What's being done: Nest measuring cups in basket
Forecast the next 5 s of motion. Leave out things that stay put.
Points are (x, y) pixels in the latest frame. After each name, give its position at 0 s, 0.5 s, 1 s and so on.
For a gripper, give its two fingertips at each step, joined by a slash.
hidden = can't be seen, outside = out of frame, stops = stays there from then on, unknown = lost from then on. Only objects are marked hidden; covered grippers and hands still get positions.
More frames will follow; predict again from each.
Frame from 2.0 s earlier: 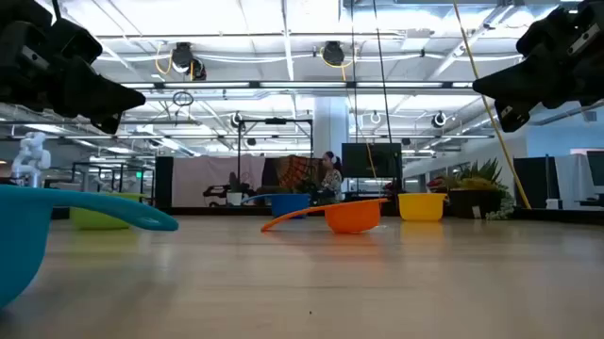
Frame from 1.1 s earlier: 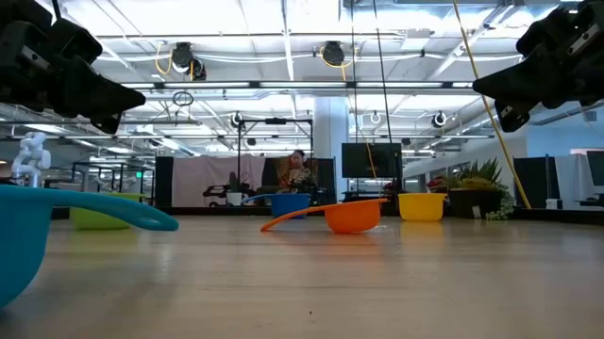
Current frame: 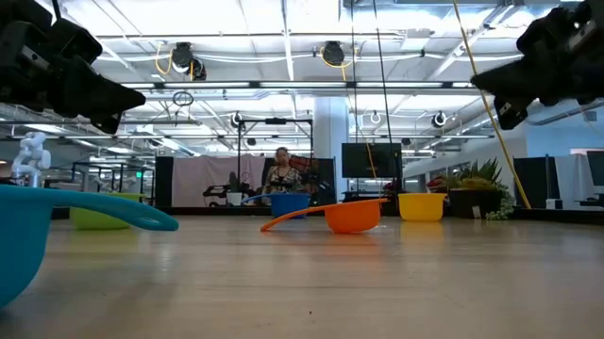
red measuring cup: hidden hidden hidden hidden hidden hidden hidden hidden hidden (558, 179) (440, 200)
robot's left gripper: (142, 101)/(140, 99) (146, 48)/(144, 45) outside (157, 7)/(156, 5) (176, 71)/(175, 70) (197, 64)/(197, 63) stops
robot's right gripper: (475, 71)/(475, 71) outside outside outside (584, 43)/(558, 72) outside outside outside outside (536, 207)/(536, 207) (405, 215)/(405, 215)

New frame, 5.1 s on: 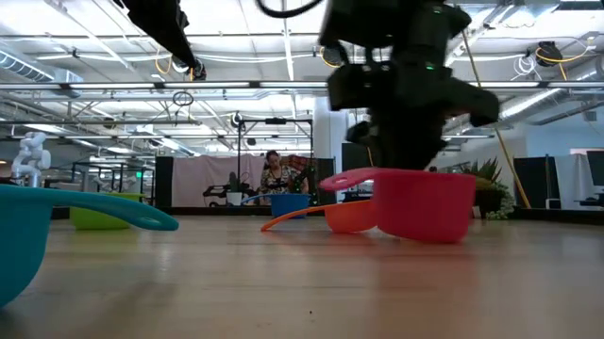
red measuring cup: (415, 202) (352, 204) (330, 203) stops
orange measuring cup: (343, 216) (315, 215) (293, 213) stops
dark blue measuring cup: (286, 205) (286, 205) (286, 205) (286, 205) (286, 205) (286, 205) (286, 205) (295, 194) (314, 136) (326, 104) (327, 145)
robot's right gripper: (387, 212)/(387, 212) (340, 221)/(340, 221) (329, 217)/(329, 217) (321, 213)/(317, 212) (291, 108)/(290, 108) (286, 170)/(285, 164) (287, 199)/(287, 192) (301, 218)/(300, 216) (313, 146)/(313, 146) (340, 118)/(340, 118) (355, 173)/(355, 173)

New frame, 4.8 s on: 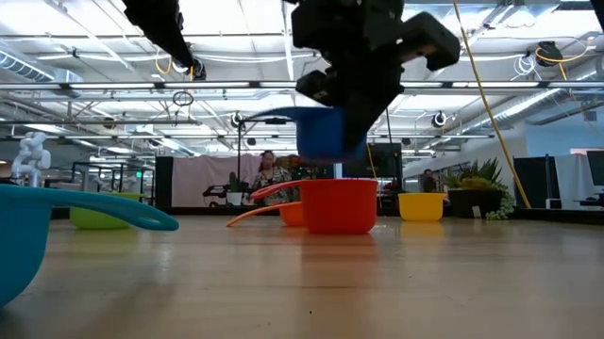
dark blue measuring cup: (326, 132) (329, 164) (338, 178) (341, 198) stops
yellow measuring cup: (421, 206) (421, 206) (421, 206) (421, 206) (422, 203) (423, 205) (423, 206) (443, 207) (463, 207) hidden hidden
robot's left gripper: (192, 67)/(191, 66) (192, 67)/(191, 66) (191, 67)/(191, 66) (191, 67)/(191, 66) (191, 67)/(191, 66) (190, 67)/(190, 66) (191, 67)/(190, 66) (191, 67)/(190, 66) (191, 67)/(190, 66) (191, 67)/(191, 66) (234, 32)/(233, 31)
robot's right gripper: (346, 153)/(346, 153) (356, 183)/(348, 184) (368, 162)/(342, 169) (381, 164)/(367, 160) (404, 206)/(410, 203) (398, 169)/(405, 166) (412, 186)/(421, 183) (439, 220)/(441, 217) (483, 221)/(482, 221) (323, 75)/(322, 75) outside

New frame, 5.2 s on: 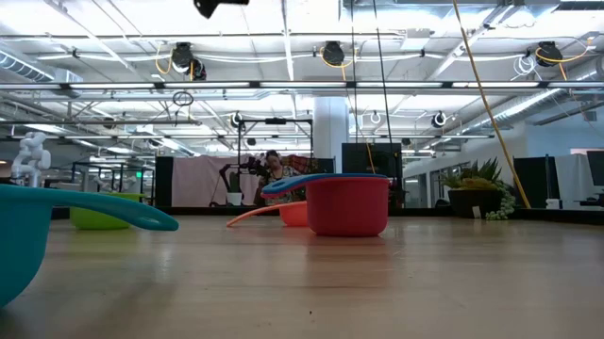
yellow measuring cup: hidden hidden hidden hidden hidden (274, 25) (278, 42) (294, 41) (312, 35) (332, 39) (335, 90)
robot's left gripper: (250, 1)/outside outside outside outside outside (242, 18)/(242, 18) (244, 25)/(244, 26) outside outside outside outside
robot's right gripper: outside outside outside outside (310, 25)/(309, 32) (351, 84)/(348, 83) outside outside/(309, 11) (316, 21)/(316, 21) (355, 33)/(355, 33) (371, 101)/(370, 101)

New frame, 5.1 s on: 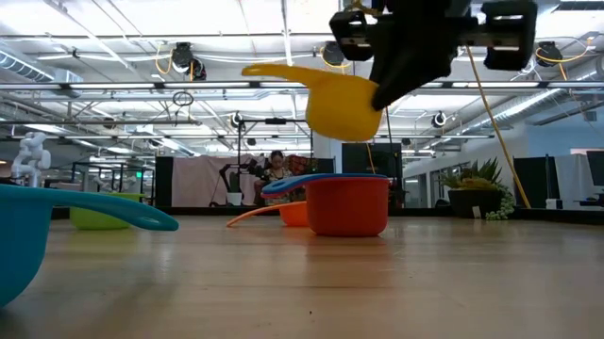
red measuring cup: (341, 204) (343, 204) (347, 204) (353, 204) stops
yellow measuring cup: (335, 103) (329, 146) (343, 166) (352, 185) (351, 192) stops
robot's left gripper: outside outside outside outside outside (169, 66)/(170, 60) (123, 126)/(126, 125) (119, 135)/(122, 136) (119, 156)/(122, 162) (115, 176)/(119, 192) (108, 184)/(112, 199)
robot's right gripper: (370, 109)/(370, 109) (364, 154)/(364, 154) (381, 161)/(381, 161) (392, 162)/(363, 159) (373, 116)/(348, 113) (416, 111)/(406, 115) (424, 115)/(412, 118) (413, 115)/(403, 117) (404, 116)/(396, 117) stops

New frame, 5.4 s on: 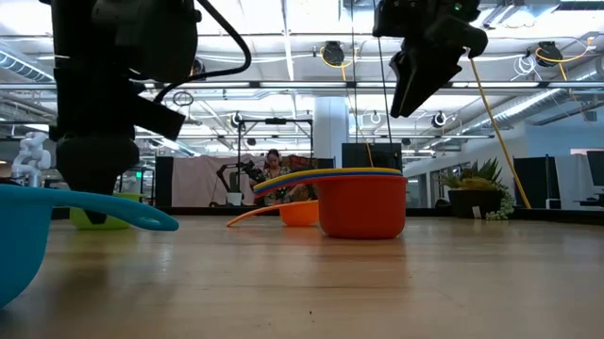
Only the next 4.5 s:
lime green measuring cup: (104, 211) (88, 205) (239, 37) (295, 73) (323, 96) (335, 121) (344, 147) (349, 172) (350, 186) (350, 186)
robot's left gripper: (92, 206)/(94, 224) (83, 216)/(83, 216) (256, 22)/(256, 22) (327, 68)/(328, 67) (338, 90)/(338, 89) (357, 127)/(357, 127) (361, 141)/(363, 141) (355, 147)/(371, 140) (318, 137)/(334, 130) (149, 75)/(104, 52)
robot's right gripper: (401, 116)/(393, 117) (402, 115)/(393, 114) (404, 95)/(399, 94) (411, 83)/(409, 84) (427, 88)/(424, 90) (437, 83)/(435, 85) (446, 104)/(444, 105) (452, 113)/(449, 113) (444, 105)/(441, 110) (446, 106)/(442, 110)

